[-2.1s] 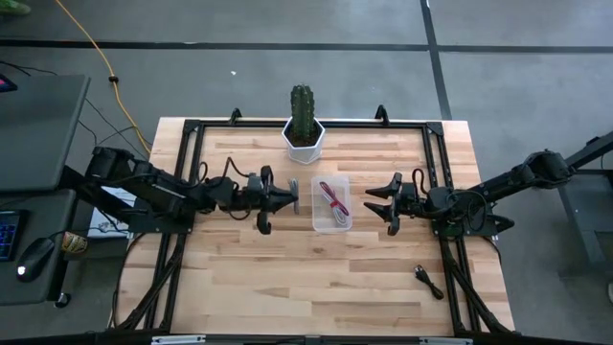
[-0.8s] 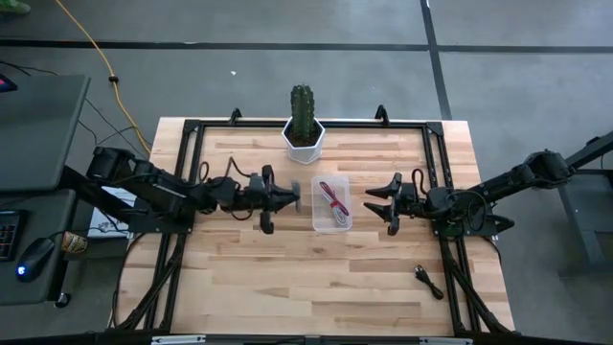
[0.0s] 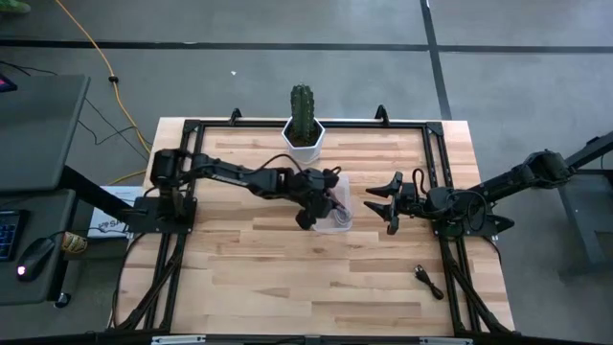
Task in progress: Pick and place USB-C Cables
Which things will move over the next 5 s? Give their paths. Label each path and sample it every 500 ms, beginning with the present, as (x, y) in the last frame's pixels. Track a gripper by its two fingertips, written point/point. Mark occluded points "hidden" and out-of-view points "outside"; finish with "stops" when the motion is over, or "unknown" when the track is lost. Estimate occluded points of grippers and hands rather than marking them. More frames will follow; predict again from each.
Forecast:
robot's left gripper: (336, 206)/(336, 206) (334, 199)/(334, 199) (330, 199)/(330, 199) (333, 198)/(330, 203) (334, 185)/(329, 195) (310, 197)/(308, 209) (269, 188)/(268, 199) (270, 193)/(268, 204) stops
robot's right gripper: (364, 202)/(365, 191) (364, 202)/(365, 191) (364, 202)/(365, 191) (364, 202)/(365, 191) (364, 202)/(365, 192) (364, 202)/(365, 191) (364, 202)/(366, 191) (361, 212)/(360, 201) (398, 255)/(403, 246) (418, 281)/(426, 273) (425, 285)/(433, 277)

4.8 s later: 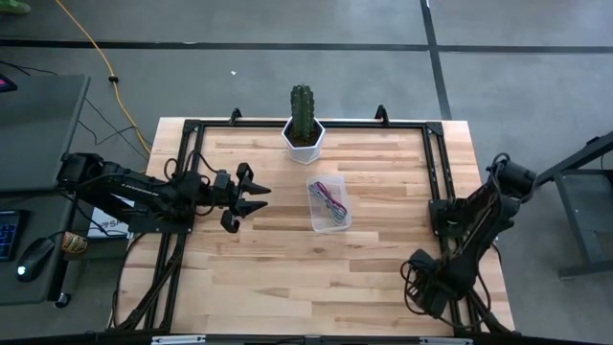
black coiled USB-C cable: hidden hidden hidden hidden hidden hidden (356, 266) (350, 231) (354, 209) (353, 206) (350, 205)
robot's right gripper: (423, 283)/(432, 275) (424, 285)/(433, 277) (422, 289)/(429, 281) (422, 285)/(423, 284) (422, 284)/(422, 284) (420, 283)/(420, 283) (359, 268)/(359, 268) (340, 233)/(340, 233) (354, 206)/(354, 205) (348, 208)/(348, 208) (347, 208)/(347, 207)

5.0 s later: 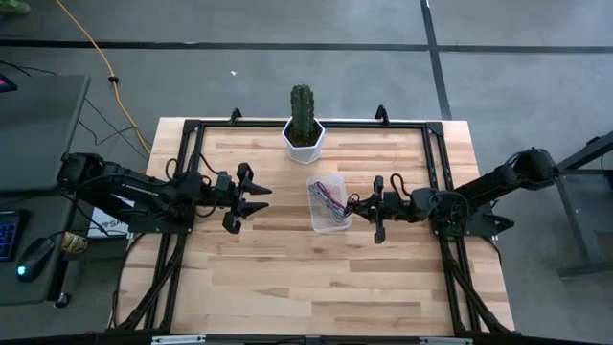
black coiled USB-C cable: (350, 205) (350, 205) (350, 205) (336, 199) (321, 202) stops
robot's right gripper: (347, 208)/(347, 207) (347, 208)/(347, 207) (347, 207)/(347, 207) (329, 202)/(329, 201) (324, 201)/(324, 200) (323, 205)/(326, 202) (324, 204)/(328, 199) (324, 204)/(330, 194) (343, 198)/(350, 188) (353, 186)/(357, 176) (360, 189)/(363, 179)

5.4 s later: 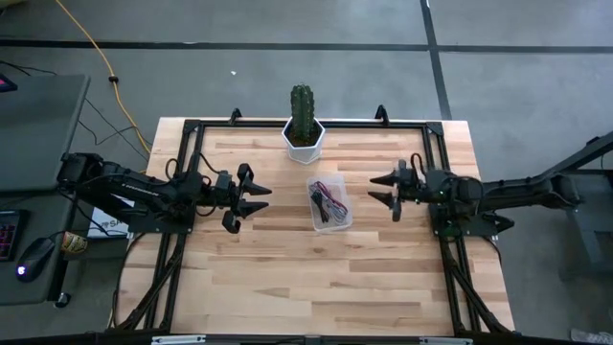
robot's left gripper: (271, 193)/(269, 204) (272, 194)/(269, 204) (272, 194)/(270, 205) (272, 194)/(270, 205) (272, 194)/(270, 205) (272, 194)/(270, 204) (258, 178)/(258, 179) (248, 189)/(248, 189) (251, 201)/(251, 201) (253, 207)/(253, 207) (253, 211)/(253, 211)
robot's right gripper: (368, 191)/(370, 180) (378, 194)/(379, 183) (381, 193)/(383, 183) (381, 192)/(383, 184) stops

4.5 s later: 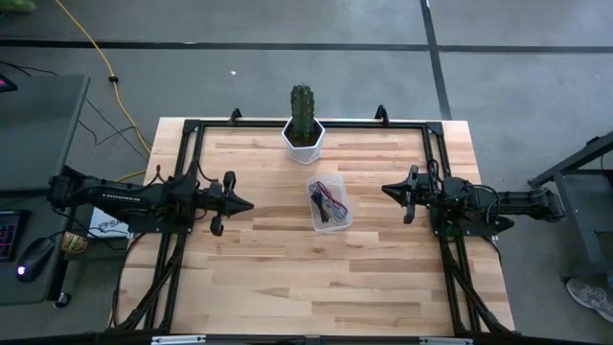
robot's left gripper: (253, 207)/(253, 207) (253, 211)/(253, 211) (252, 213)/(252, 213) (249, 214)/(249, 214) (237, 217)/(237, 217) stops

